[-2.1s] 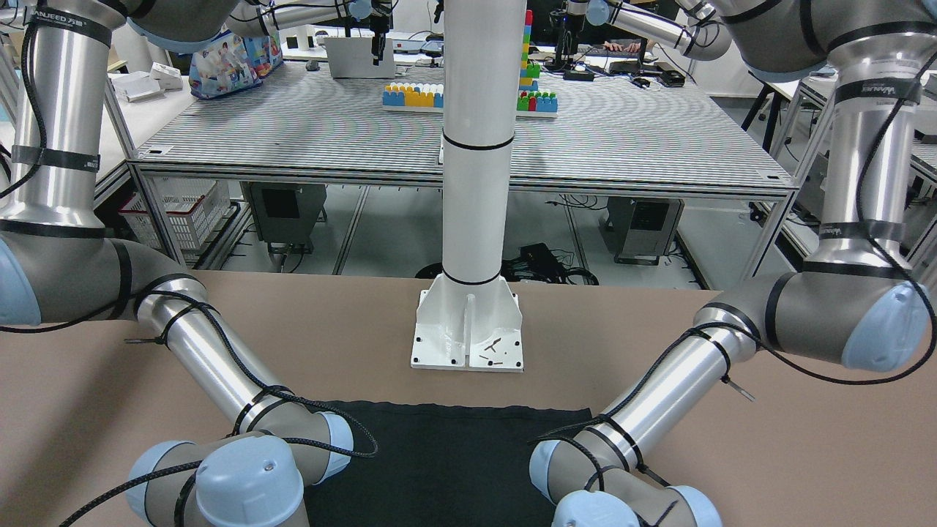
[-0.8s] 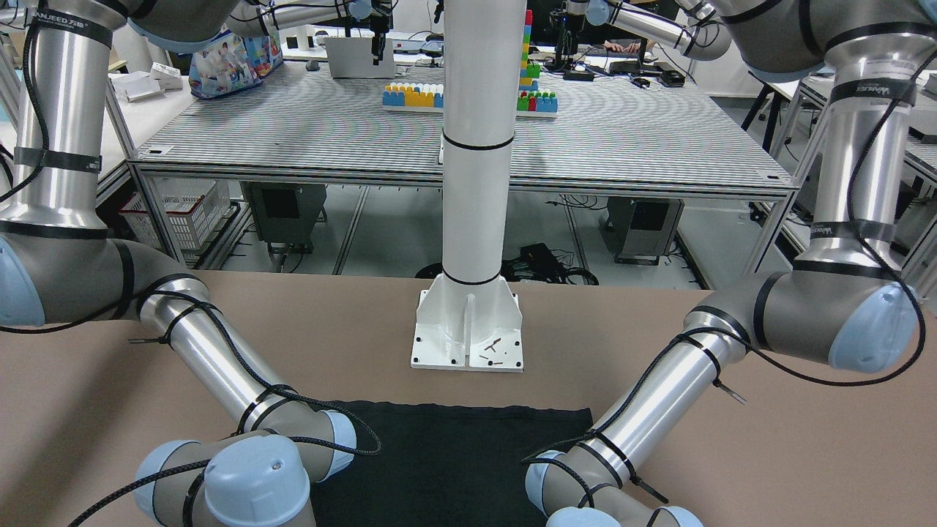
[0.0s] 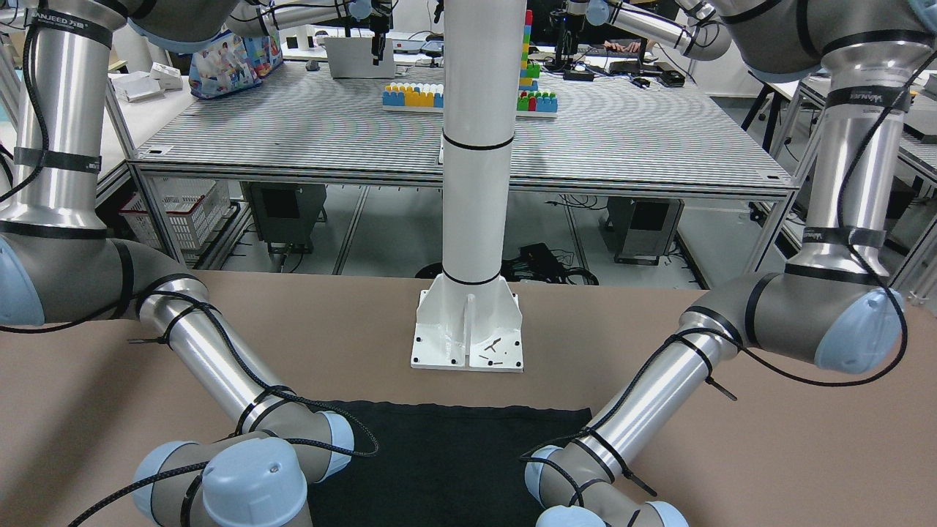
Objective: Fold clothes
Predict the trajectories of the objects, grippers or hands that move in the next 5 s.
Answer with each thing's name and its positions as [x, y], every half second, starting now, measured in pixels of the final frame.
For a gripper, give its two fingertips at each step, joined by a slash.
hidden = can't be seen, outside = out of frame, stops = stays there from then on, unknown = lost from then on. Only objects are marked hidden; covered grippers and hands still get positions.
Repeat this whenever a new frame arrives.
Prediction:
left gripper: outside outside outside outside outside [307, 498]/[250, 507] [269, 456]/[215, 470] [286, 434]/[239, 447] [302, 415]/[261, 426] [311, 409]/[272, 420] [320, 404]/[282, 414]

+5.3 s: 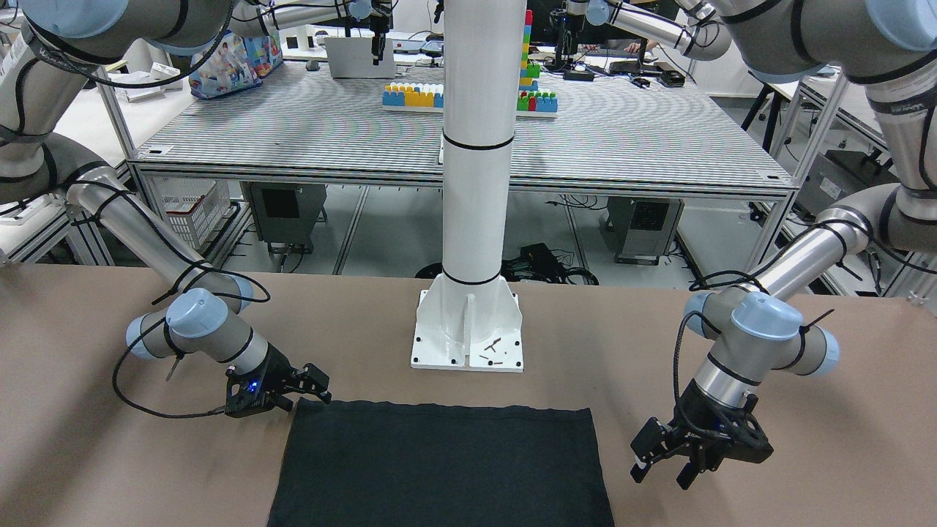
left gripper: [326, 400]/[290, 410] [324, 400]/[299, 408] [322, 401]/[307, 406] [321, 396]/[315, 399] [321, 384]/[316, 387] [323, 382]/[317, 386] [324, 377]/[318, 381] [325, 364]/[320, 368] [327, 351]/[321, 356] [325, 343]/[319, 348] [312, 353]/[307, 358]
right gripper: [635, 480]/[682, 486] [633, 476]/[680, 483] [630, 472]/[677, 480] [624, 458]/[669, 467] [601, 429]/[642, 438] [581, 419]/[620, 427] [567, 409]/[602, 416] [568, 395]/[593, 400] [570, 381]/[584, 385] [571, 374]/[577, 377] [573, 389]/[579, 393]

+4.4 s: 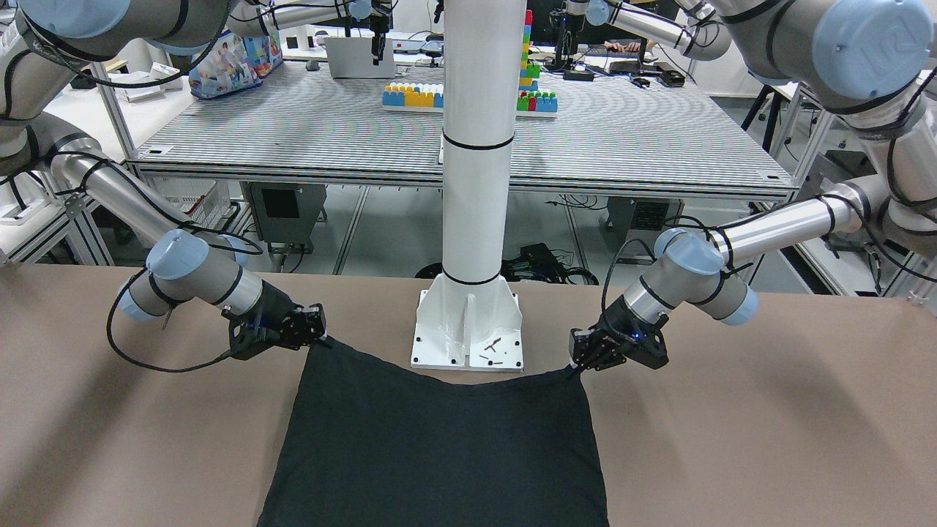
black cloth: [436, 451] [435, 451] [433, 452] [431, 458] [423, 491] [413, 501] [404, 511] [395, 520] stops
left gripper: [328, 341]/[322, 346] [315, 351]/[309, 356] [302, 362]/[296, 366] [287, 380]/[281, 385] [262, 432]/[255, 438] outside outside outside outside outside outside
right gripper: [571, 370]/[577, 373] [573, 386]/[579, 390] [575, 401]/[581, 406] [578, 425]/[584, 431] [584, 485]/[590, 490] outside outside outside outside outside outside

